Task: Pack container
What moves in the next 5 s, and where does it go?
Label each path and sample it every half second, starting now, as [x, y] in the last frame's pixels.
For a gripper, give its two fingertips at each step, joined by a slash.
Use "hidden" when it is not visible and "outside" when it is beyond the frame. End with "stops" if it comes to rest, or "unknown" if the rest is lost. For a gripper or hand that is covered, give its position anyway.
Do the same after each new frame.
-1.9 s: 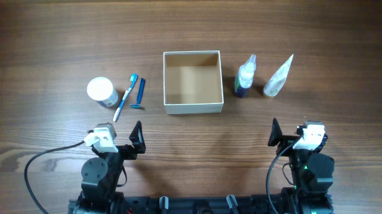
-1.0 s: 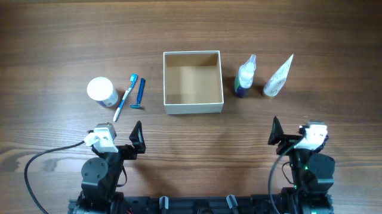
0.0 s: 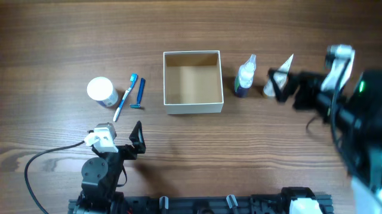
pump bottle with dark blue liquid: [245, 77] [245, 77] [245, 77] [245, 77] [247, 69] [236, 66] [207, 70] [210, 66] stops
white tube: [278, 78] [278, 78] [278, 78] [278, 78] [278, 78] [278, 78] [278, 78] hidden [278, 78] [281, 78] [242, 77]
robot's right gripper: [271, 71]/[301, 73] [238, 62]/[272, 61] [235, 72]/[262, 73] [237, 77]/[257, 79] [242, 76]/[254, 77] [223, 61]/[238, 59] [203, 64]/[215, 63] [203, 61]/[230, 59] [275, 51]/[309, 59] [288, 70]/[288, 71] [272, 71]/[273, 71]

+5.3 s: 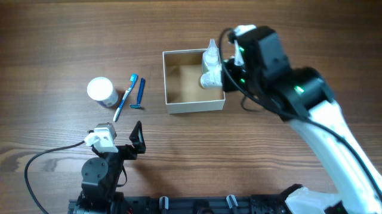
round white-lidded jar: [103, 92] [103, 92] [103, 92] [103, 92] [103, 92] hidden hidden [103, 92] hidden [181, 65] [185, 68]
robot's left gripper: [108, 124]/[138, 122] [108, 124]/[138, 122] [108, 124]/[138, 122] [108, 124]/[138, 122] [114, 123]/[143, 123] [97, 85]/[131, 78] [86, 88]/[116, 77] [90, 95]/[117, 84] [91, 87]/[113, 79] [159, 60]/[184, 63] [175, 63]/[202, 67]
robot's right gripper: [225, 68]/[226, 67] [215, 70]/[220, 69] [260, 49]/[295, 58] [302, 48]/[331, 68] stops

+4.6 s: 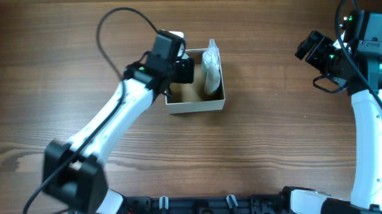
round white-lidded jar: [181, 65] [185, 68] [189, 70] stops
blue and white toothbrush: hidden hidden [125, 97] [125, 97] [124, 100] [131, 95] [164, 66] [173, 80] stops
robot's left gripper: [168, 62]/[191, 65] [174, 64]/[202, 68] [109, 78]/[140, 74] [111, 91]/[131, 91] [118, 92]/[128, 92] [120, 98]/[121, 98] [166, 52]/[167, 52] [169, 71]/[174, 72] [123, 80]/[138, 78] [134, 90]/[146, 90] [139, 95]/[140, 95]

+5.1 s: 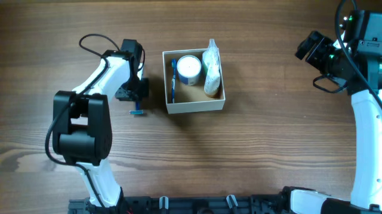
blue razor: [138, 100] [168, 71] [184, 84] stops
robot's left gripper: [137, 100]/[137, 100] [175, 61]/[176, 61] [157, 70]/[187, 70] [136, 67]/[173, 68] [73, 90]/[113, 84] [105, 123]/[135, 120] [103, 125]/[132, 122] stops
robot's right gripper: [301, 49]/[329, 69] [301, 49]/[329, 69] [301, 49]/[329, 69] [301, 49]/[329, 69] [301, 49]/[329, 69] [301, 49]/[329, 69] [301, 49]/[329, 69] [301, 49]/[330, 69] [292, 96]/[327, 100] [278, 122]/[310, 124] [272, 126]/[302, 128]

